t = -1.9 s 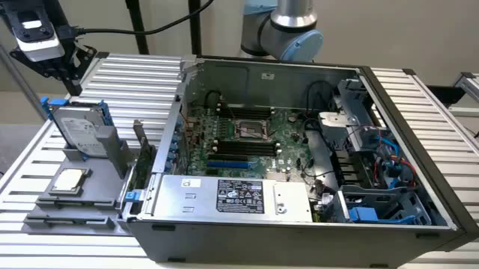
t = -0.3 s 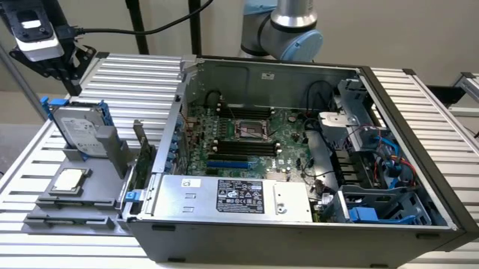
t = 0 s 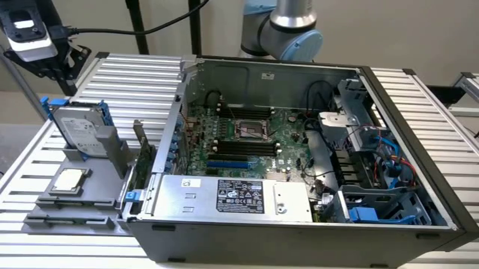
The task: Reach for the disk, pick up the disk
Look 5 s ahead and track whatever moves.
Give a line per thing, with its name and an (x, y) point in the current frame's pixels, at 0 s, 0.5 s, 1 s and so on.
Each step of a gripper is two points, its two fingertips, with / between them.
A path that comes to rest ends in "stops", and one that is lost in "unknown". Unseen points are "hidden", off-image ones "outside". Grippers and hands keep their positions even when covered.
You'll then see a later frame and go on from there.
black robot gripper: (69, 95)/(74, 93) (61, 96)/(67, 94) (57, 97)/(62, 95) (55, 97)/(60, 96) stops

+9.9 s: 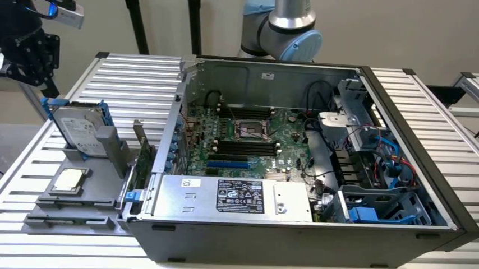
black robot gripper: (52, 97)/(55, 93) (52, 97)/(55, 93) (52, 98)/(56, 93) (50, 102)/(59, 91) (48, 105)/(61, 89) (50, 109)/(63, 92) (53, 113)/(65, 96) (55, 116)/(67, 99) (56, 120)/(69, 102) stops

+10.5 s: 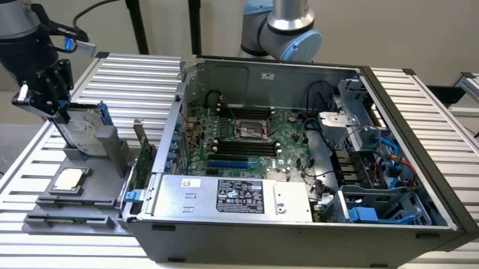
hard disk in blue caddy: (85, 129) (84, 127) (82, 122) (79, 115) (78, 106) (77, 97) (76, 88) (75, 79) (81, 69) (88, 59) (95, 51)
black robot gripper: (63, 123)/(68, 113) (61, 120)/(67, 111) (58, 115)/(63, 106) (54, 108)/(59, 99) (52, 98)/(57, 88) (51, 87)/(56, 78) (49, 77)/(54, 67) (47, 66)/(52, 57) (54, 55)/(59, 46) (61, 44)/(65, 35) (68, 34)/(72, 25)

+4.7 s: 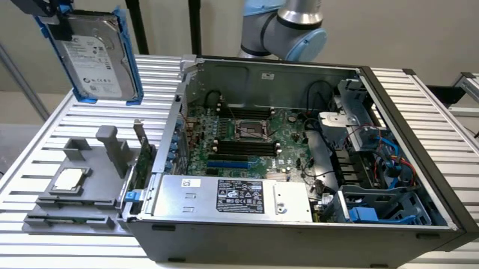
hard disk in blue caddy: (91, 55) (99, 48) (107, 44) (121, 37) (134, 34) (153, 32) (166, 35) (180, 41) (196, 46) (215, 49) (228, 51)
black robot gripper: (64, 40)/(68, 31) (71, 30)/(75, 21) (80, 24)/(83, 15) (93, 17)/(96, 8) (105, 13)/(108, 4) (125, 11)/(127, 3) (139, 14)/(142, 5) (154, 19)/(155, 10) (170, 25)/(171, 15) (190, 27)/(191, 18) (202, 29)/(204, 19)

